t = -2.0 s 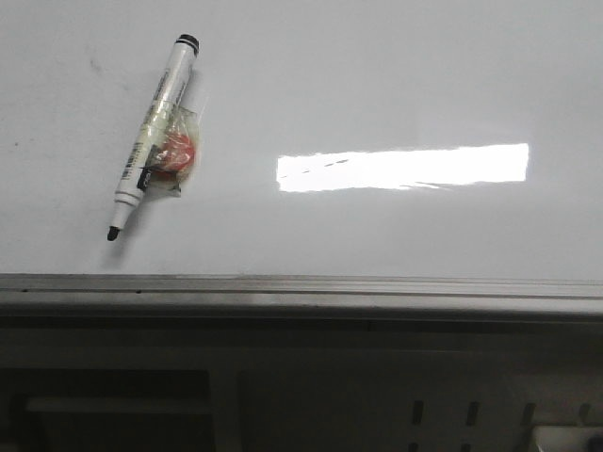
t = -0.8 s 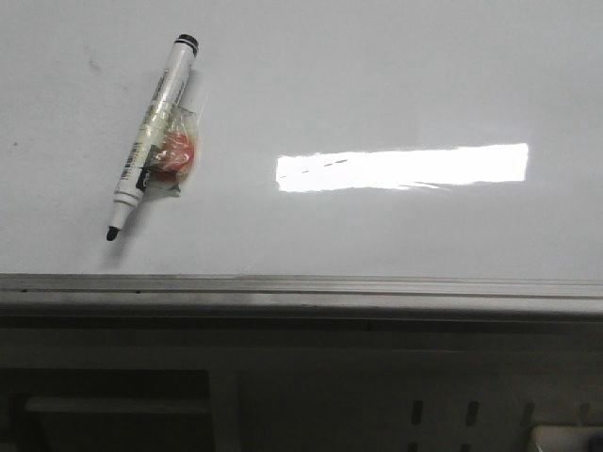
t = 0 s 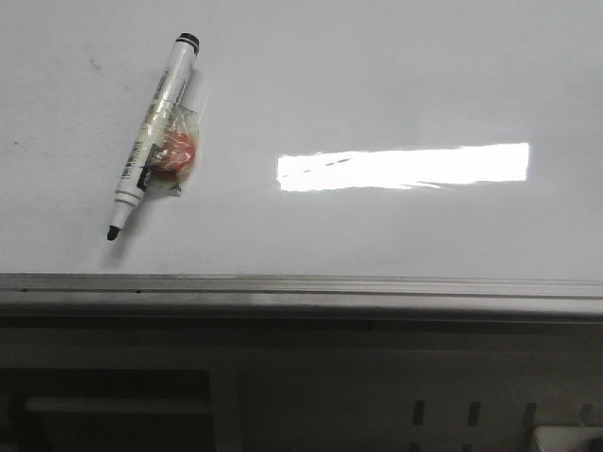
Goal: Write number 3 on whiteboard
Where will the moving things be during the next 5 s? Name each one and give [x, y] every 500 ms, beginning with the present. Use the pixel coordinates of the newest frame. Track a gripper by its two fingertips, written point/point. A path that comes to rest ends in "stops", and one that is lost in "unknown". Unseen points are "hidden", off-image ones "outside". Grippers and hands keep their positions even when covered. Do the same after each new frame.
white marker with taped red magnet: [154, 137] [154, 137] [157, 137] [181, 61] [200, 20] [189, 10] [165, 2] [159, 5] [150, 7] [141, 5] [262, 15]
black robot gripper: outside [87, 127]/[28, 141] [151, 169]/[130, 159] [176, 107]/[166, 90] [182, 74]/[177, 53] [166, 61]/[166, 40] [145, 42]/[147, 23] [139, 44]/[141, 26] [136, 49]/[139, 30] outside [270, 19]/[290, 19]

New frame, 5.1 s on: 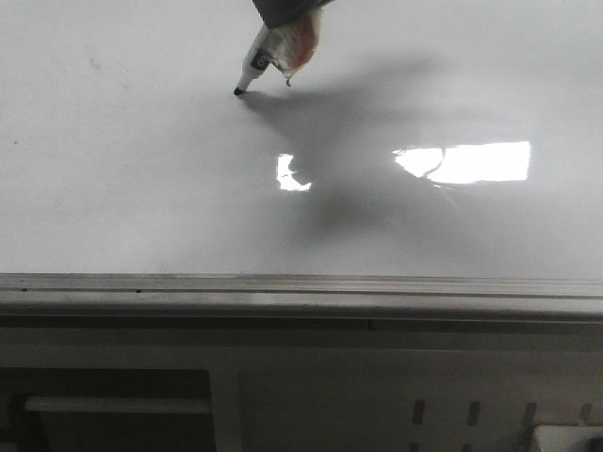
white marker with taped red magnet: [286, 17] [294, 44] [308, 77] [307, 111] [290, 174] [250, 3] hidden hidden hidden hidden hidden
black robot gripper: [270, 19]/[290, 19] [273, 46]/[297, 45] [282, 79]/[309, 77] [281, 112]/[308, 110] [261, 173]/[290, 173] outside outside outside outside outside outside

